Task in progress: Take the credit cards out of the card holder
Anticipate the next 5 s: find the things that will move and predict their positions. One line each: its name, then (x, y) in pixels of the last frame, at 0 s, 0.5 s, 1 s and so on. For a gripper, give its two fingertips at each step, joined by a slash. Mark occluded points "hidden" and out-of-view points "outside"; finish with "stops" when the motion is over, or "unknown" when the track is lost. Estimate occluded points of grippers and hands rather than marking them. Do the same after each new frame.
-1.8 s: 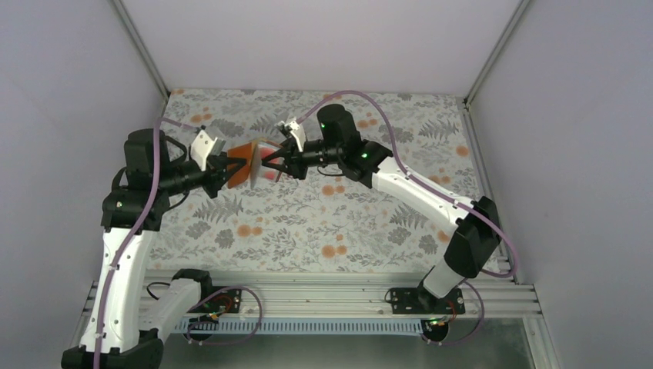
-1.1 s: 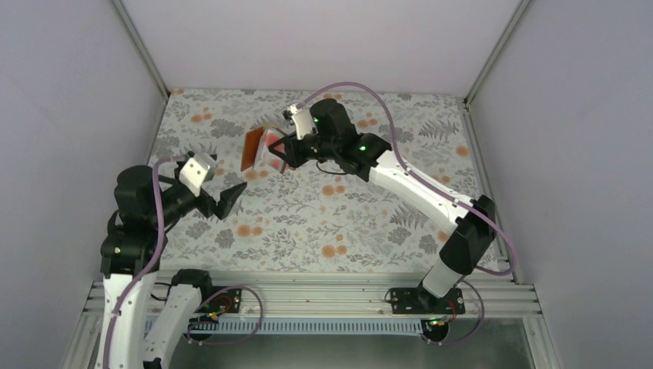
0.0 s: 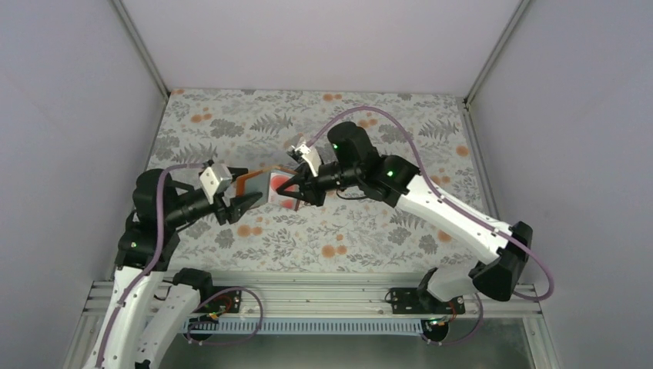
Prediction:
brown card holder: (268, 188) (291, 147) (277, 157) (272, 161) (273, 172) (269, 174) (265, 174) (266, 174) (273, 168) (290, 153) (259, 167)
white card with red circles: (283, 190) (303, 150) (288, 159) (286, 163) (287, 174) (285, 176) (280, 176) (281, 175) (283, 172) hidden (270, 168)
robot's left gripper: (248, 170)/(261, 192) (229, 149)/(245, 171) (265, 162)/(272, 172) (253, 161)/(262, 167) (246, 159)/(266, 179) (265, 181)/(265, 182) (260, 180)/(260, 181) (260, 179)/(260, 180) (242, 163)/(252, 170) (246, 164)/(254, 171) (252, 173)/(258, 179)
robot's right gripper: (278, 189)/(279, 187) (299, 147)/(302, 146) (282, 157)/(285, 155) (280, 165)/(281, 163) (283, 174)/(283, 172) (282, 178)/(282, 175) (289, 191)/(289, 172) (287, 180)/(287, 167) (296, 166)/(298, 164) (299, 157)/(302, 156) (274, 169)/(276, 168)

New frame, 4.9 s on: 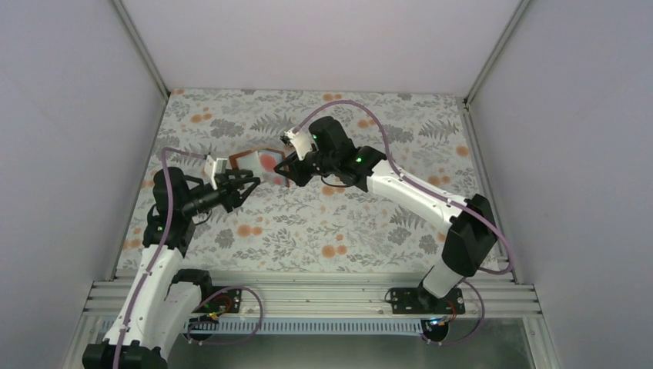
brown card holder: (259, 166) (255, 172) (258, 176) (261, 181) (269, 180) (290, 167) (317, 144) (320, 145) (315, 146) (310, 149) (305, 153)
white card with red circles: (270, 167) (263, 173) (265, 178) (267, 183) (266, 183) (262, 170) (258, 146) (262, 171) (270, 184) stops
robot's left gripper: (253, 173)/(259, 179) (251, 173)/(257, 179) (255, 178)/(255, 178) (257, 185)/(257, 185) (258, 186)/(258, 186) (255, 182)/(255, 182) (250, 148)/(250, 148) (258, 168)/(258, 168) (260, 183)/(265, 180) (246, 142)/(264, 146) (269, 141)/(278, 164)
robot's right gripper: (276, 168)/(278, 166) (269, 175)/(270, 172) (270, 178)/(271, 176) (276, 191)/(277, 180) (283, 183)/(283, 180) (307, 169)/(308, 166) (333, 148)/(335, 147) (335, 149)/(338, 147) (329, 150)/(331, 149) (321, 152)/(323, 150) (319, 155)/(321, 154)

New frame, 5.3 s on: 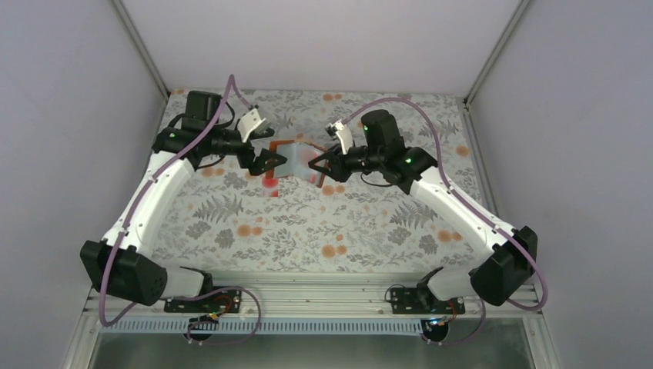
robot's left gripper: (275, 133)/(286, 159) (292, 150)/(292, 150) (293, 147)/(293, 147) (291, 146)/(291, 147) (292, 145)/(292, 145) (292, 145)/(292, 145) (292, 147)/(292, 147) (291, 143)/(297, 162) (296, 150)/(300, 162) (297, 159)/(298, 160) (297, 160)/(297, 161)
robot's right gripper: (310, 163)/(311, 162) (313, 175)/(319, 165) (317, 165)/(324, 154) (312, 160)/(320, 151) (307, 163)/(317, 152) (311, 172)/(323, 156) (316, 166)/(320, 161) (311, 162)/(313, 160) (307, 168)/(308, 166) (308, 173)/(311, 169) (313, 181)/(318, 171)

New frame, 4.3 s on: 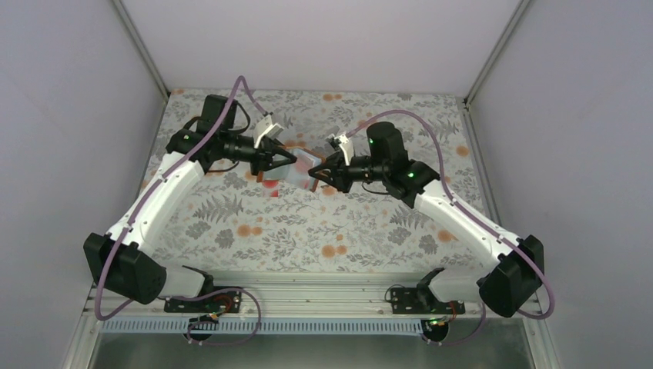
brown card holder: (292, 168) (292, 169) (293, 170) (297, 170) (318, 166) (324, 162) (299, 158) (295, 156) (294, 153) stops
white card with red circles: (304, 169) (305, 170) (306, 172) (306, 172) hidden hidden hidden (301, 157) (301, 155) stops
robot's left gripper: (297, 158)/(297, 159) (297, 161)/(298, 162) (297, 160)/(297, 161) (297, 160)/(297, 162) (290, 145)/(297, 163) (299, 152)/(304, 169) (286, 139)/(305, 161) (274, 135)/(295, 158) (245, 124)/(270, 143) (246, 109)/(264, 129) (289, 148)/(291, 159)
robot's right gripper: (309, 172)/(310, 170) (311, 181)/(315, 170) (315, 176)/(318, 169) (315, 170)/(317, 166) (320, 160)/(322, 159) (335, 161)/(338, 161) (303, 156)/(305, 156) (302, 155)/(305, 154) (309, 153)/(311, 153) (314, 152)/(316, 152) (308, 150)/(310, 149)

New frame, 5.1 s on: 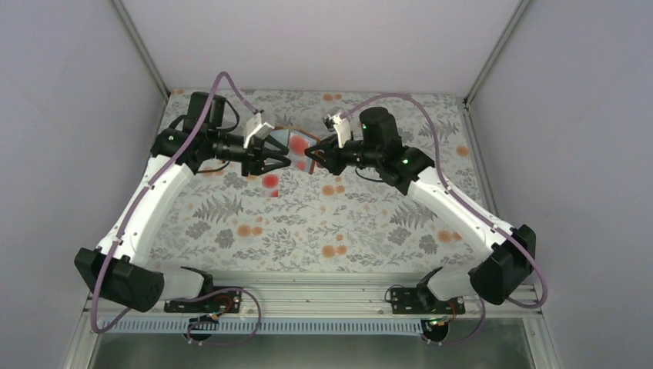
white card with red circles: (299, 150) (299, 153) (300, 157) (297, 155) (295, 158) stops
robot's right gripper: (307, 150)/(309, 148) (308, 157)/(309, 155) (309, 158)/(310, 155) (308, 168)/(310, 161) (308, 166)/(309, 164) (311, 166)/(311, 164) (312, 166)/(313, 164) (312, 169)/(312, 167) (313, 171)/(313, 170) (310, 177)/(312, 168) (303, 168)/(304, 165)

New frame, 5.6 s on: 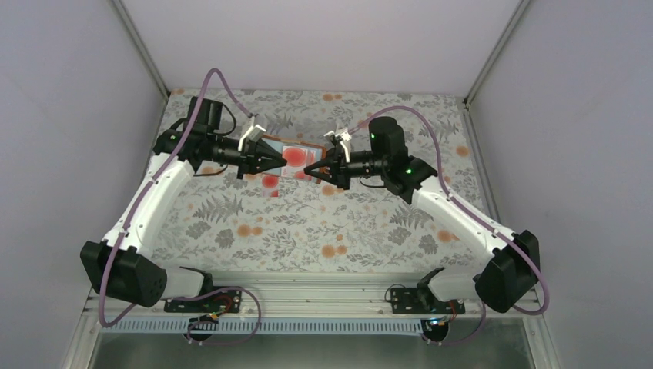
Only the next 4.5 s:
brown card holder: (293, 158) (293, 159) (310, 152) (324, 148) (321, 151) (320, 152) stops
white card with red circles: (294, 161) (293, 161) (280, 169) (269, 176) (271, 178) (272, 180) (272, 181) stops
robot's left gripper: (286, 161)/(286, 161) (285, 160)/(285, 160) (259, 159)/(259, 159) (265, 178)/(265, 178) (266, 177)/(266, 177) (268, 179)/(268, 179) (268, 182)/(268, 182) (268, 182)/(268, 182) (266, 182)/(268, 182) (254, 161)/(263, 160)
robot's right gripper: (305, 169)/(305, 167) (307, 167)/(308, 166) (337, 152)/(338, 151) (335, 157)/(337, 156) (333, 159)/(335, 158) stops

